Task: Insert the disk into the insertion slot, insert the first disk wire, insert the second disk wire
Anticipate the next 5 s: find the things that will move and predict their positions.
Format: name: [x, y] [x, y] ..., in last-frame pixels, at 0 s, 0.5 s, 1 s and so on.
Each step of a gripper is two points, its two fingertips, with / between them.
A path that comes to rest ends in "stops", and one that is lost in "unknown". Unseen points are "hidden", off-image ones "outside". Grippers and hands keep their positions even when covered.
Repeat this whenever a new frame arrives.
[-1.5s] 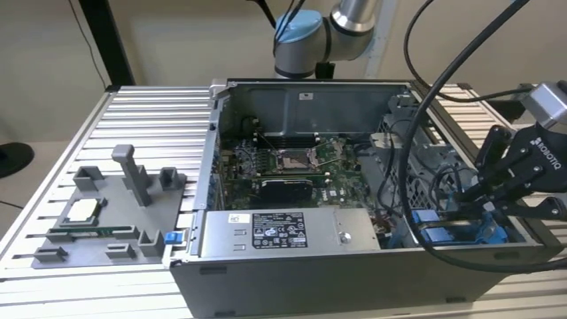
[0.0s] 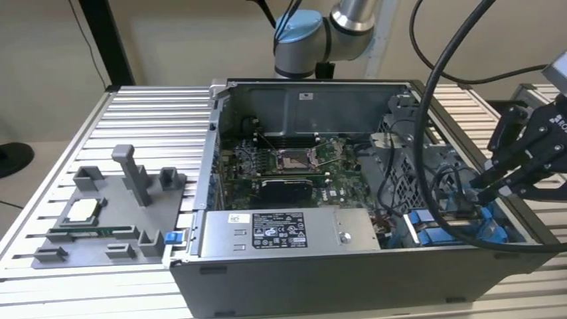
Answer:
gripper: [471, 159]/[505, 216] [478, 161]/[514, 218] [484, 161]/[523, 218] [487, 161]/[528, 218] [487, 161]/[528, 218] [489, 158]/[531, 215] [489, 158]/[531, 215] [490, 158]/[532, 215] [491, 158]/[533, 215] [487, 156]/[528, 211] [484, 155]/[525, 210]

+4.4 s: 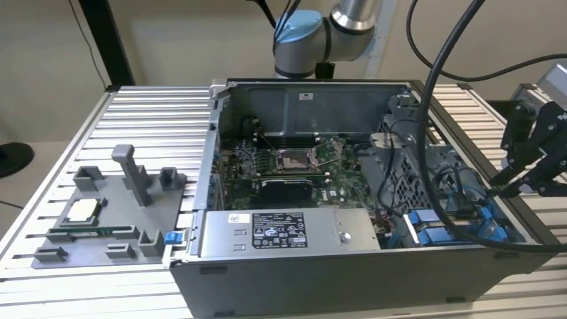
gripper: [488, 157]/[530, 213] [485, 155]/[525, 209] [484, 156]/[524, 211] [483, 158]/[523, 212] [493, 186]/[496, 191] [494, 189]/[494, 189] [494, 189]/[494, 189] [494, 189]/[494, 189] [497, 184]/[497, 184] [490, 182]/[490, 182] [482, 182]/[482, 182]

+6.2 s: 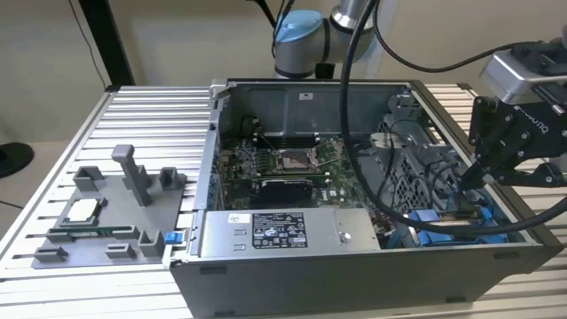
gripper: [469, 182]/[469, 182] [464, 183]/[464, 183] [465, 189]/[465, 189] [463, 194]/[463, 194] [461, 198]/[461, 198] [460, 201]/[460, 201] stops

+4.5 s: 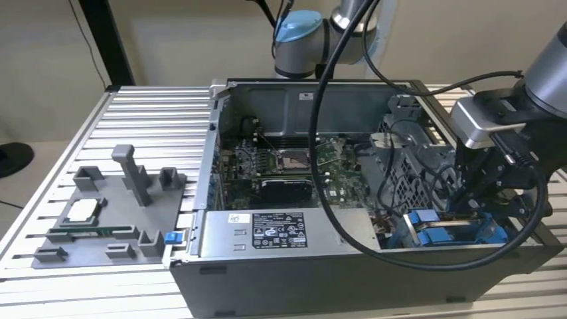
gripper: [458, 204]/[458, 204] [458, 204]/[458, 204] [458, 205]/[458, 205] [458, 205]/[458, 205] [458, 205]/[458, 205] [458, 205]/[458, 205] [458, 205]/[458, 205] [457, 206]/[457, 206] [456, 208]/[456, 208] [446, 178]/[474, 234] [449, 173]/[479, 229]

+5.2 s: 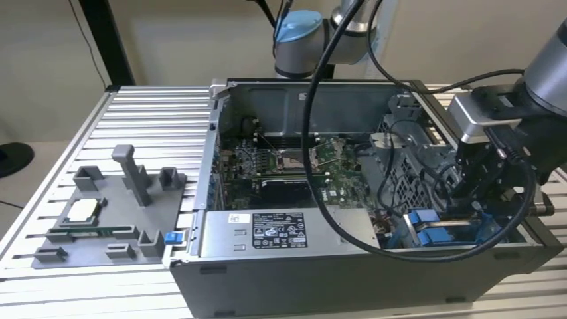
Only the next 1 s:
gripper: [451, 170]/[481, 227] [456, 162]/[489, 219] [462, 154]/[495, 212]

